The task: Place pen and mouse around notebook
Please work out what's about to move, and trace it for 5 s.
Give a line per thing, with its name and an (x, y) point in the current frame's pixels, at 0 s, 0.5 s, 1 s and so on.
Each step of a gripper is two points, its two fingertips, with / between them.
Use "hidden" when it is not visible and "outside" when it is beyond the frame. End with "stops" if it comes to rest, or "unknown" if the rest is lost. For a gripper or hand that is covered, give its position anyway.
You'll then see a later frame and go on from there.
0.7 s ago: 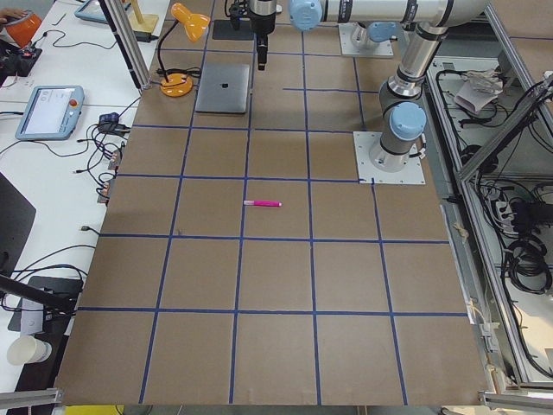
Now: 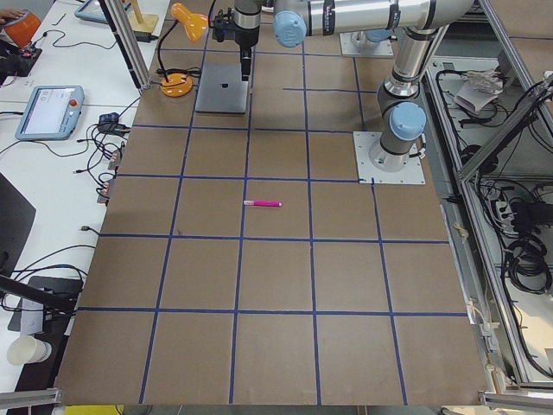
pink pen: (263, 203) (263, 203) (263, 203) (263, 203) (263, 203) (263, 196) (263, 187) (263, 178) (260, 137) (262, 104) (268, 97)
white computer mouse: (271, 8) (271, 8) (271, 8) (271, 8) (271, 8) (269, 6) (266, 4) (262, 2) (248, 14) (239, 23) (239, 25)
right gripper: (245, 80)/(245, 73) (245, 118)/(246, 111) (246, 156)/(247, 149) (254, 180)/(254, 172) (261, 203)/(262, 195) (264, 202)/(264, 195) (266, 191)/(264, 185) (267, 180)/(264, 175) (263, 137)/(259, 134) (265, 103)/(260, 101) (272, 95)/(267, 94)
left gripper: outside outside outside outside (269, 10)/(269, 4) (266, 9)/(266, 3) (262, 7)/(262, 2) (258, 6)/(258, 1) (243, 17)/(243, 11) (233, 24)/(233, 18) (233, 20)/(233, 13)

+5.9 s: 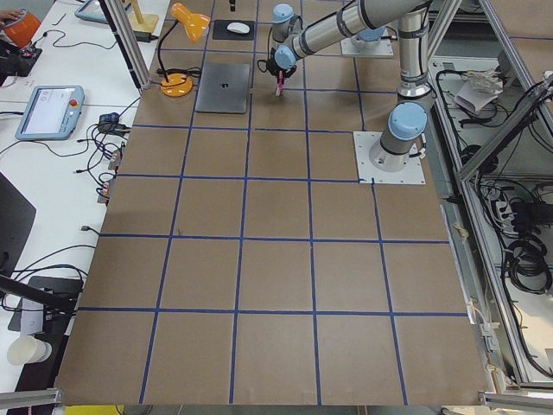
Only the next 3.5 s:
right gripper: (283, 83)/(277, 83) (282, 76)/(278, 73) (281, 68)/(278, 62) (279, 62)/(278, 54) (273, 64)/(273, 56) (269, 65)/(270, 58) stops

